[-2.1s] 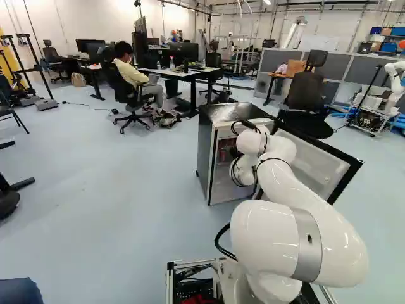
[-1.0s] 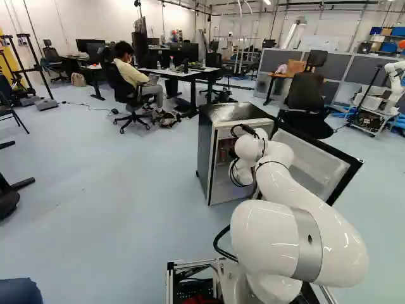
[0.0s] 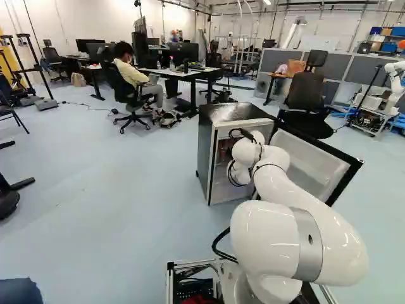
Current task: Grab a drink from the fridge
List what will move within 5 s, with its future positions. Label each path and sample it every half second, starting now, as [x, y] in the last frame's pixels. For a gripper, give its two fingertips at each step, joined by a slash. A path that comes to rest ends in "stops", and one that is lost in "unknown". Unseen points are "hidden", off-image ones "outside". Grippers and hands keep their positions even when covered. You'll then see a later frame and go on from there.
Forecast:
robot's right gripper: [229, 144]/[245, 145] [232, 143]/[242, 144] [234, 143]/[240, 143] [234, 142]/[240, 143] [235, 144]/[241, 144] [236, 146]/[242, 147] [238, 149]/[244, 149] [240, 148]/[247, 149] [243, 148]/[249, 149] [244, 148]/[251, 149] [245, 148]/[253, 149]

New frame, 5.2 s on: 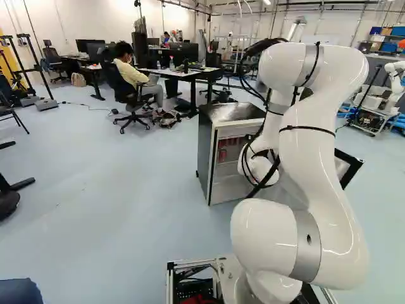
robot's right gripper: [246, 148]/[253, 149] [246, 145]/[254, 146] [246, 141]/[254, 142] [247, 135]/[256, 136] [249, 131]/[257, 132] [249, 127]/[257, 127] [248, 121]/[257, 122] [248, 116]/[256, 116] [246, 110]/[255, 110] [244, 109]/[252, 109] [242, 106]/[249, 107]

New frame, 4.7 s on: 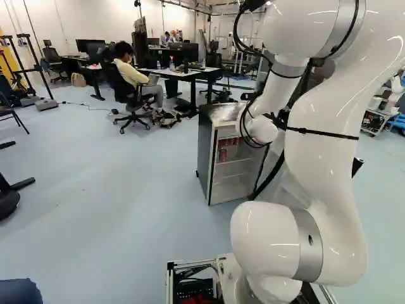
robot's right gripper: [243, 108]/[251, 108] [241, 106]/[248, 106] [239, 104]/[246, 104] [238, 106]/[246, 106] [237, 106]/[247, 107] [233, 107]/[254, 108] [237, 110]/[259, 111] [246, 112]/[269, 114] [255, 113]/[279, 116] [265, 114]/[289, 118] [274, 115]/[300, 119]

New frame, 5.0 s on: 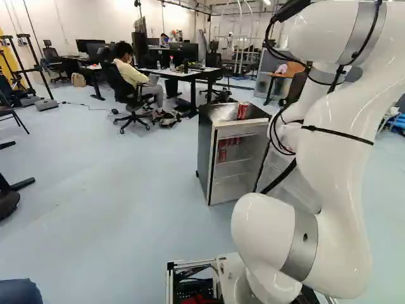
black mini fridge door: [302, 176] [302, 176] [302, 176] [302, 176] [302, 176] [302, 176] [302, 176] [302, 176] [300, 177] [293, 179] [282, 180]
robot's right gripper: [274, 115]/[300, 119] [284, 112]/[310, 117] [292, 111]/[319, 116] [300, 113]/[327, 117] [304, 119]/[331, 124] [305, 125]/[331, 131] [306, 126]/[332, 132] [307, 128]/[334, 135] [306, 131]/[334, 138] [305, 135]/[333, 142] [302, 139]/[330, 146]

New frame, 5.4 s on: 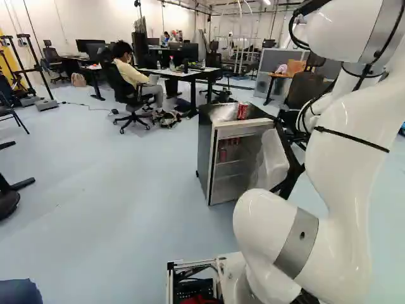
black mini fridge door: [274, 181] [261, 181] [250, 177] [248, 175] [246, 173] stops
robot's right gripper: [298, 141]/[326, 149] [293, 145]/[322, 153] [286, 150]/[316, 157] [279, 154]/[309, 156] [274, 157]/[301, 153] [271, 163]/[294, 154] [268, 168]/[288, 156] [265, 167]/[284, 154] [260, 164]/[278, 151] [255, 161]/[272, 148] [250, 157]/[265, 144]

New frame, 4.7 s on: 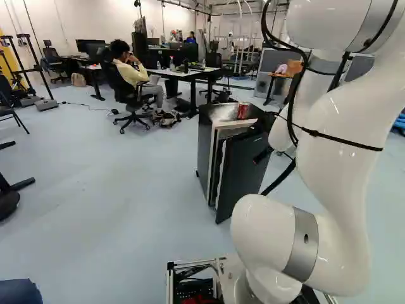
robot's right gripper: [253, 159]/[269, 146] [248, 156]/[263, 143] [243, 153]/[258, 140] [240, 152]/[254, 138] [240, 152]/[254, 138] [239, 149]/[252, 136] [236, 147]/[250, 133] [234, 145]/[248, 131] [237, 149]/[251, 135] [235, 146]/[253, 134] [234, 132]/[254, 123]

